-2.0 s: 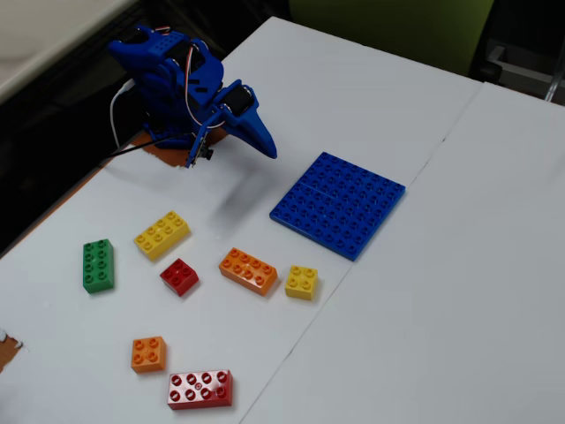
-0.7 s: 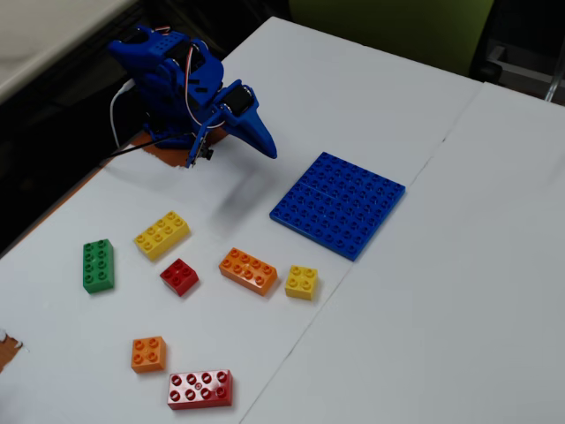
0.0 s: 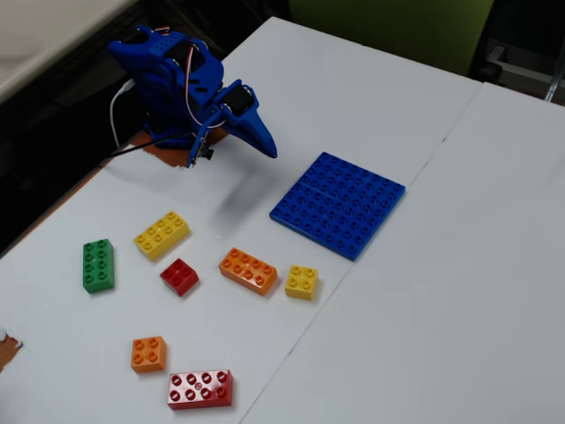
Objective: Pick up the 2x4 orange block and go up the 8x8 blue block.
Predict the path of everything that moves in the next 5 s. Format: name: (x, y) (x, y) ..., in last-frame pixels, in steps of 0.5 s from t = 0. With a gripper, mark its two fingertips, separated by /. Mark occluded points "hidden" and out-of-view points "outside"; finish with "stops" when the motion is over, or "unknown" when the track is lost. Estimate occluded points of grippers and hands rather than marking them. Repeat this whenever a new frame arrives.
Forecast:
gripper: (274, 166)/(274, 166) (279, 160)/(279, 160) (297, 155)/(297, 155) (272, 187)/(275, 186) (249, 231)/(258, 222) (241, 261)/(262, 237) (244, 275)/(270, 244) (240, 284)/(268, 252) (241, 287)/(269, 256) (241, 288)/(270, 257) (242, 289)/(262, 269)

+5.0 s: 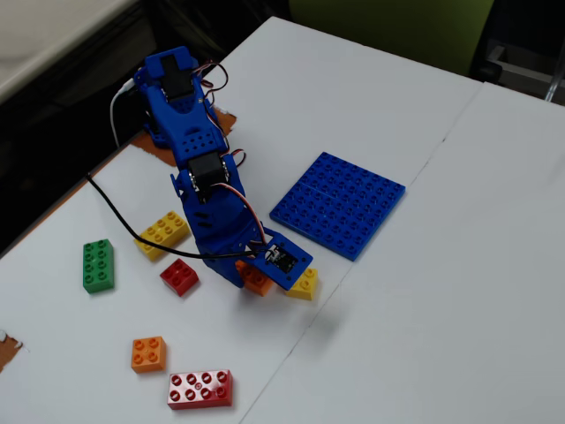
orange 2x4 block: (248, 271) (248, 271) (248, 271) (243, 251) (268, 206) (308, 159) (324, 148) (334, 146) (338, 153) (340, 159) (337, 162)
gripper: (242, 289)/(262, 269) (242, 289)/(260, 271) (243, 289)/(257, 274) (238, 272)/(254, 258) (258, 220)/(276, 207) (304, 174)/(320, 160) (332, 148)/(347, 133) (331, 160)/(345, 146) (333, 167)/(348, 154) (337, 174)/(351, 160) (330, 175)/(344, 161)

